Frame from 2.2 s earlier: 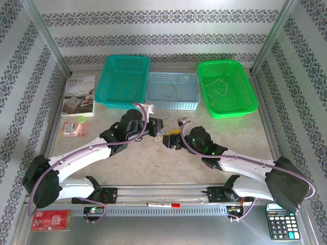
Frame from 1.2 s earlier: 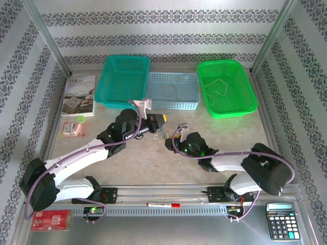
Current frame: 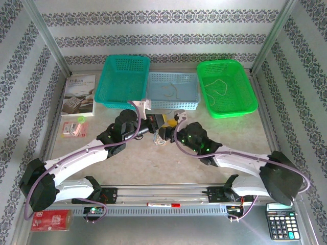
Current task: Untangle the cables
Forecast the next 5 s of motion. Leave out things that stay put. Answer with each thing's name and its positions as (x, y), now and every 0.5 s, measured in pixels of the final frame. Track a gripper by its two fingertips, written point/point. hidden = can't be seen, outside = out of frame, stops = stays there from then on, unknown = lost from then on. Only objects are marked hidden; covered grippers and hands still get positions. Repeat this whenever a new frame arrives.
blue cable: (162, 127) (166, 126) (164, 114) (162, 102) (159, 110) (158, 112) (158, 108) (158, 95) (141, 65) (132, 51) (125, 53)
white cable: (160, 139) (162, 141) (166, 137) (170, 134) (160, 136) (158, 136) (159, 139) (163, 138) (162, 144) (161, 143) (161, 142)
blue cable: (160, 136) (163, 139) (166, 136) (169, 132) (159, 133) (157, 134) (157, 137) (163, 138) (164, 147) (161, 145) (161, 145)
tangle of yellow, white and black cables: (161, 140) (164, 141) (168, 138) (173, 135) (162, 140) (160, 140) (162, 143) (166, 142) (169, 149) (168, 147) (168, 146)
robot's left gripper: (166, 117)/(166, 117) (167, 112)/(167, 112) (164, 89)/(164, 89) (155, 67)/(155, 67) (157, 75)/(157, 75) (158, 84)/(158, 84) (158, 82)/(158, 82) (154, 64)/(154, 64) (131, 18)/(131, 18) (123, 20)/(123, 20) (119, 17)/(119, 17)
robot's right gripper: (159, 126)/(167, 122) (163, 130)/(164, 129) (166, 135)/(170, 135) (169, 140)/(173, 140) (168, 140)/(175, 138) (169, 138)/(177, 134) (152, 125)/(161, 121) (161, 124)/(164, 124) (167, 134)/(171, 134) (162, 130)/(170, 130) (164, 128)/(174, 128)

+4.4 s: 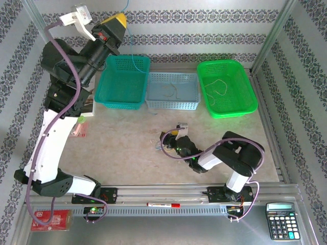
blue cable: (134, 51) (126, 52) (119, 54) (122, 69) (127, 85) (128, 87) stops
robot's left gripper: (122, 16)/(123, 16) (120, 19)/(120, 19) (107, 5)/(107, 5) (117, 26)/(117, 26) (123, 61)/(130, 60) (118, 60)/(134, 58) (131, 112)/(144, 110) (136, 133)/(151, 134) (140, 136)/(154, 141) (145, 139)/(156, 144) (151, 140)/(154, 141)
robot's right gripper: (163, 132)/(171, 132) (163, 129)/(173, 128) (170, 128)/(180, 127) (184, 131)/(194, 130) (181, 135)/(192, 134) (182, 136)/(192, 135) (178, 143)/(188, 142) (172, 142)/(181, 141) (176, 137)/(185, 137) (176, 138)/(185, 138) (172, 140)/(180, 140)

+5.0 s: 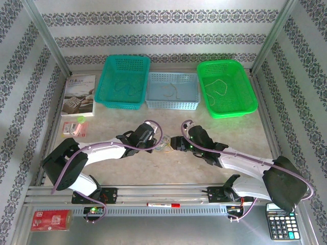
white cable: (161, 140) (161, 140) (161, 137) (161, 133) (160, 132) (160, 132) (160, 132) (161, 131) (164, 131) (165, 130) (163, 127)
robot's left gripper: (151, 140)/(154, 141) (154, 135)/(154, 135) (156, 127)/(156, 127) (159, 116)/(159, 116) (158, 115)/(159, 115) (158, 115)/(158, 115) (159, 115)/(159, 115) (160, 114)/(160, 114) (141, 110)/(157, 116) (142, 130)/(157, 140) (155, 128)/(168, 137)
robot's right gripper: (172, 140)/(180, 140) (166, 138)/(175, 137) (162, 139)/(171, 138) (164, 142)/(172, 141) (171, 135)/(180, 133) (170, 132)/(179, 129) (154, 125)/(162, 120) (155, 120)/(155, 120) (161, 115)/(161, 115) (160, 111)/(160, 110) (157, 111)/(157, 111)

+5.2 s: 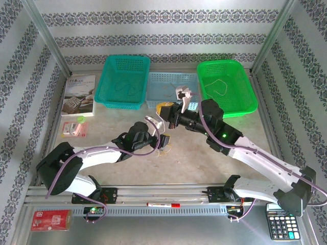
white cable: (161, 125) (165, 111) (182, 101) (199, 90) (216, 79) (219, 91) (220, 93) (221, 93) stops
blue cable: (160, 143) (156, 149) (153, 150) (150, 152) (147, 153) stops
tangle of yellow, white and black cables: (164, 149) (160, 154) stops
robot's left gripper: (158, 128)/(169, 136) (159, 135)/(166, 139) (155, 138)/(163, 143) (154, 127)/(168, 135) (153, 121)/(167, 129) (150, 119)/(165, 127) (149, 118)/(164, 126) (143, 124)/(158, 130) (131, 130)/(146, 130) (118, 131)/(133, 126) (125, 141)/(136, 140)
robot's right gripper: (157, 107)/(157, 107) (165, 85)/(166, 85) (181, 56)/(181, 56) (203, 46)/(203, 46) (231, 42)/(231, 42) (229, 71)/(229, 71) (225, 66)/(234, 72) (197, 86)/(206, 89) (167, 128)/(175, 127) (159, 146)/(168, 143) (151, 144)/(159, 140)

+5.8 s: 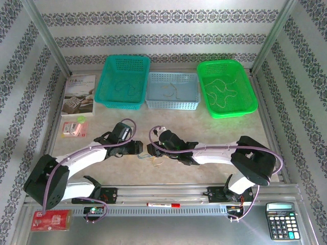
blue cable: (147, 153) (149, 145) (150, 136) (151, 132) (152, 131) (152, 131) (152, 130) (151, 128) (154, 129) (158, 132) (160, 135)
robot's left gripper: (134, 148)/(142, 148) (142, 145)/(142, 145) (145, 127)/(145, 127) (146, 123)/(146, 123) (146, 123)/(146, 123) (146, 124)/(146, 124) (146, 124)/(146, 124) (145, 124)/(146, 124) (145, 125)/(146, 125) (145, 125)/(146, 125) (135, 125)/(143, 124)
robot's right gripper: (148, 147)/(153, 145) (152, 149)/(157, 148) (156, 150)/(160, 149) (157, 145)/(164, 144) (164, 135)/(173, 134) (161, 134)/(169, 134) (153, 129)/(160, 132) (153, 119)/(157, 123) (156, 114)/(158, 117) (158, 115)/(158, 115) (159, 116)/(159, 117)

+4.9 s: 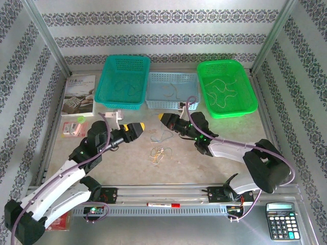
blue cable: (161, 134) (157, 138) (155, 140) (154, 140) (153, 134) (154, 124) (155, 109) (144, 91) (127, 75) (126, 84) (126, 89)
robot's left gripper: (137, 126)/(144, 125) (144, 122)/(150, 121) (146, 119)/(151, 118) (148, 120)/(151, 119) (150, 118)/(150, 118) (155, 102)/(155, 102) (157, 83)/(157, 83) (136, 52)/(136, 52) (121, 38)/(121, 38) (126, 57)/(126, 57) (116, 57)/(127, 51)
robot's right gripper: (159, 116)/(159, 116) (156, 120)/(156, 120) (154, 121)/(155, 121) (153, 121)/(153, 121) (153, 121)/(153, 121) (149, 121)/(152, 121) (149, 123)/(154, 123) (160, 130)/(166, 130) (174, 127)/(181, 126) (180, 129)/(188, 129) (181, 132)/(189, 132)

